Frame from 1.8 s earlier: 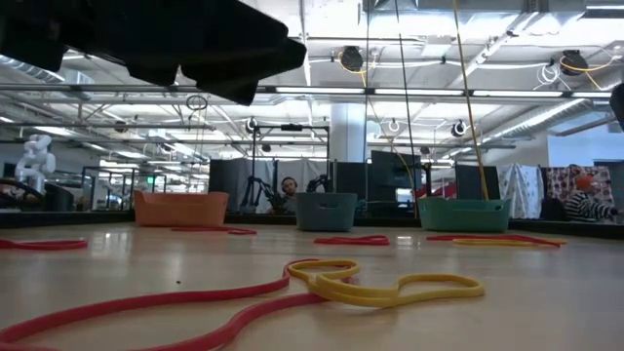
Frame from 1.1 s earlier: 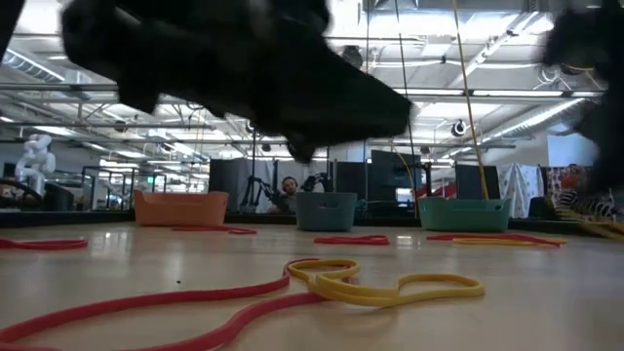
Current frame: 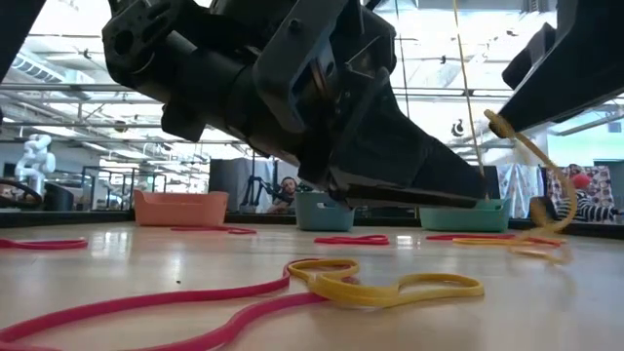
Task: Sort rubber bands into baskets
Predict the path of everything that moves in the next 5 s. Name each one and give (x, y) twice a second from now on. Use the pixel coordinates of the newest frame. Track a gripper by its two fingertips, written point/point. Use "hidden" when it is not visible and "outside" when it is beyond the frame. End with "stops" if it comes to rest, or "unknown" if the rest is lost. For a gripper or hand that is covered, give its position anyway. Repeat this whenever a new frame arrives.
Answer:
yellow rubber band: (534, 193) (532, 189) (527, 193) (520, 193) (471, 202) (285, 104) (191, 147) (181, 180) (186, 182) (186, 184) (178, 185)
robot's left gripper: (475, 200)/(483, 190) (496, 151)/(503, 137) (500, 144)/(506, 127) (499, 142)/(500, 139) (449, 110)/(449, 109) (281, 61)/(281, 61) (186, 115)/(186, 115) (181, 159)/(182, 160) (181, 176)/(182, 176) (187, 159)/(187, 159) (179, 164)/(179, 164)
robot's right gripper: (495, 133)/(495, 133) (494, 132)/(494, 132) (490, 130)/(490, 130) (487, 129)/(487, 129) (478, 130)/(469, 135) (460, 140)/(449, 144) (424, 149)/(421, 150) (421, 150)/(418, 152) (420, 150)/(418, 152) (420, 150)/(418, 152) (411, 147)/(410, 147)

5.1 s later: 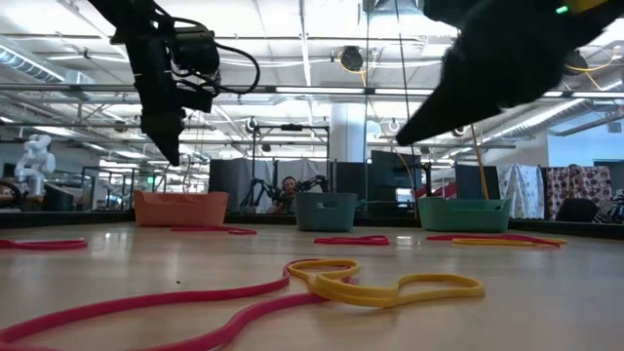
yellow rubber band: (508, 242) (508, 242) (508, 242) (508, 242) (508, 242) (509, 242) (492, 233) (453, 208) (406, 164) (367, 119) (369, 110)
red rubber band: (493, 239) (493, 239) (493, 239) (493, 239) (493, 239) (493, 239) (489, 239) (469, 237) (437, 237) (417, 243) (417, 243)
robot's left gripper: (176, 164)/(176, 165) (168, 160)/(169, 165) (213, 156)/(214, 153) (243, 104)/(234, 92) (289, 99)/(278, 86) (299, 118)/(288, 106) (300, 118)/(288, 106) (299, 121)/(287, 109) (302, 122)/(291, 112) (320, 87)/(313, 76) (375, 106)/(370, 96)
robot's right gripper: (398, 143)/(401, 141) (373, 154)/(380, 150) (381, 166)/(385, 161) (430, 197)/(425, 199) (458, 215)/(462, 207) (471, 247)/(475, 241) (471, 242)/(471, 242) (429, 174)/(429, 174) (392, 103)/(392, 103) (371, 23)/(371, 23) (372, 14)/(372, 14)

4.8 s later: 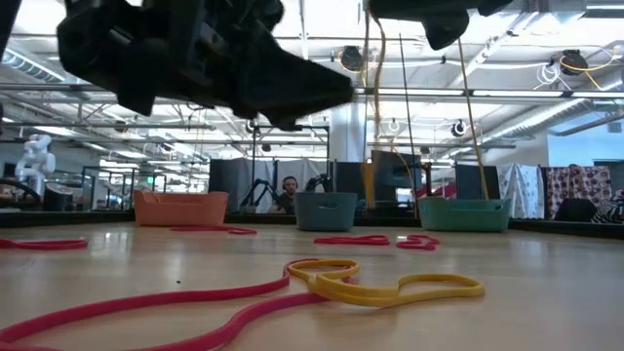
yellow rubber band: (371, 109) (366, 111) (364, 121) (310, 124) (220, 156) (198, 179) (189, 189) hidden hidden hidden hidden
robot's left gripper: (353, 95)/(348, 85) (395, 123)/(390, 115) (393, 120)/(393, 119) (324, 115)/(324, 115) (228, 163)/(228, 163) (199, 177)/(199, 177) (185, 183)/(185, 183) (182, 191)/(182, 192) (176, 178)/(174, 186) (207, 159)/(204, 154) (287, 26)/(259, 0)
robot's right gripper: (372, 13)/(372, 13) (373, 17)/(373, 17) (376, 24)/(376, 25) (396, 66)/(392, 73) (397, 67)/(393, 74) (398, 68)/(393, 75) (398, 68)/(393, 75) (398, 67)/(393, 74) (400, 68)/(395, 75) (414, 55)/(408, 66) (467, 45)/(453, 61)

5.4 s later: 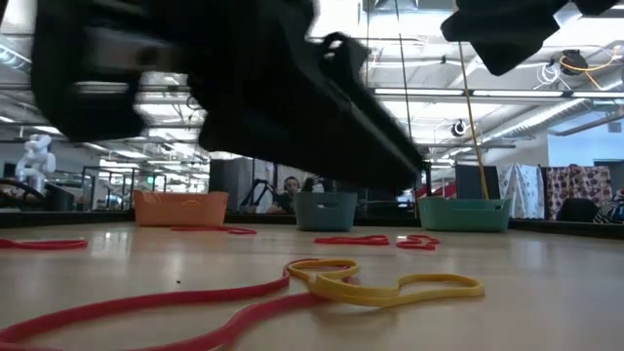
yellow rubber band: (382, 285) (382, 285) (379, 282) (363, 253) (283, 137) (196, 124) (181, 157) (185, 171) hidden hidden hidden
robot's left gripper: (413, 171)/(397, 188) (379, 243)/(359, 263) (351, 269)/(337, 279) (351, 210)/(351, 210) (268, 4)/(268, 4) (203, 68)/(203, 68) (178, 119)/(178, 119) (187, 144)/(187, 144) (187, 164)/(185, 166) (209, 144)/(208, 144) (187, 143)/(180, 136)
robot's right gripper: (457, 17)/(443, 37) (466, 30)/(449, 46) (465, 28)/(449, 45) (464, 27)/(449, 45) (467, 26)/(451, 44) (466, 27)/(450, 45) (467, 78)/(454, 94) (456, 178)/(453, 187) (425, 152)/(423, 169) (393, 160)/(393, 170) (340, 193)/(345, 196)

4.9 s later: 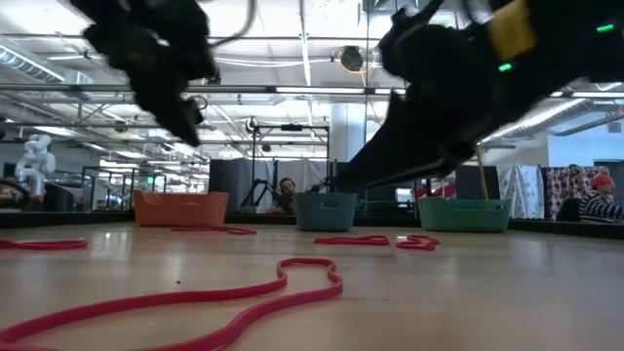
red rubber band: (352, 240) (352, 240) (357, 240) (366, 230) (402, 180) (460, 177) (471, 182) (470, 183) hidden hidden hidden
robot's left gripper: (198, 146)/(194, 140) (158, 93)/(143, 82) (160, 157)/(152, 157) (158, 130)/(151, 133) (147, 136)/(139, 137) (141, 141)/(131, 141) stops
robot's right gripper: (340, 184)/(345, 187) (368, 218)/(372, 218) (376, 235)/(379, 234) (368, 246)/(369, 246) (408, 138)/(408, 138) (455, 140)/(455, 140) (469, 173)/(469, 173) (460, 164)/(460, 164) (469, 196)/(469, 196) (460, 195)/(469, 191) (392, 130)/(397, 138)

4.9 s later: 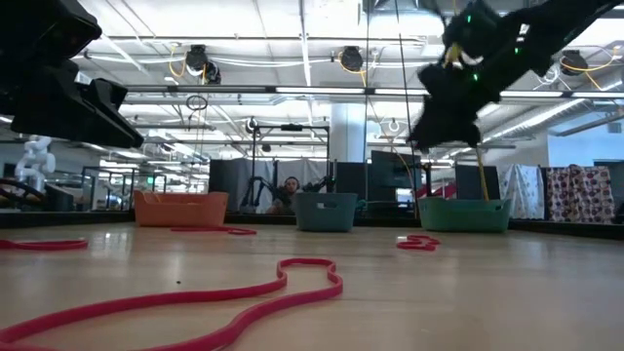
red rubber band: (177, 310) (177, 310) (177, 310) (177, 311) (201, 308) (273, 278) (360, 219) (432, 173) (447, 180) (461, 188) hidden
robot's left gripper: (141, 142)/(131, 143) (139, 138)/(128, 137) (139, 139)/(128, 138) (135, 149)/(122, 148) (136, 167)/(122, 169) (136, 167)/(122, 169) (138, 168)/(125, 170) (143, 169)/(131, 171) stops
robot's right gripper: (406, 143)/(412, 150) (364, 96)/(358, 109) (296, 179)/(277, 179) (270, 298)/(247, 283) (308, 340)/(305, 337) (295, 160)/(295, 160) (393, 149)/(393, 149) (443, 126)/(443, 126) (458, 138)/(458, 138) (469, 170)/(469, 170) (447, 164)/(447, 164)

